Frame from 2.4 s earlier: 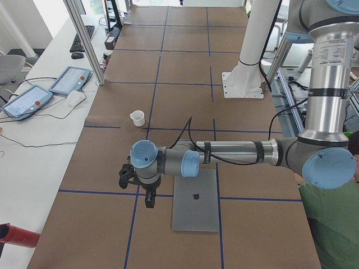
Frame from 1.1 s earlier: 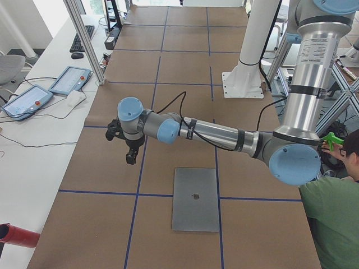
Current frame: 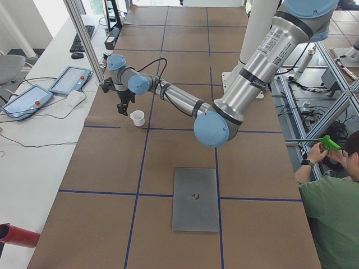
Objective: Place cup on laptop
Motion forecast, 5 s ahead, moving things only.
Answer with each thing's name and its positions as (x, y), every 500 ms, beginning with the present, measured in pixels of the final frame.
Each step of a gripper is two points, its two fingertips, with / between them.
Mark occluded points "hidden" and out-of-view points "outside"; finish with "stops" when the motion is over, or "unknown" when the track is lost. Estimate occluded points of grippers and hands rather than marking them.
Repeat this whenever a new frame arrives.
white cup with handle: (137, 118) (137, 118) (137, 118) (137, 118) (137, 117) (136, 115) (144, 128) (159, 148) (171, 165) (180, 175) (189, 186)
robot's left gripper: (126, 116)/(133, 104) (126, 115)/(132, 104) (127, 119)/(133, 108) (130, 122)/(135, 112) (132, 122)/(135, 117) (129, 118)/(130, 116) (126, 121)/(127, 119) (136, 140)/(137, 137) (165, 173)/(165, 170) (179, 192)/(179, 189) (183, 201)/(183, 198)

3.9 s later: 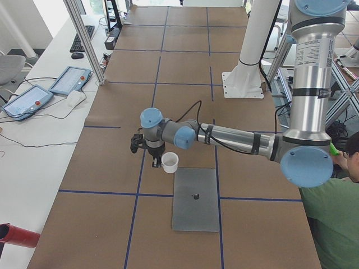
white cup with handle: (169, 163) (178, 173) (187, 183) (196, 194) stops
robot's left gripper: (158, 166)/(159, 163) (177, 187)/(178, 184) (183, 201)/(182, 197) (185, 199)/(185, 196) (185, 201)/(185, 192) (186, 200)/(186, 183) (178, 203)/(181, 185) (167, 202)/(172, 182) (165, 203)/(169, 181) stops

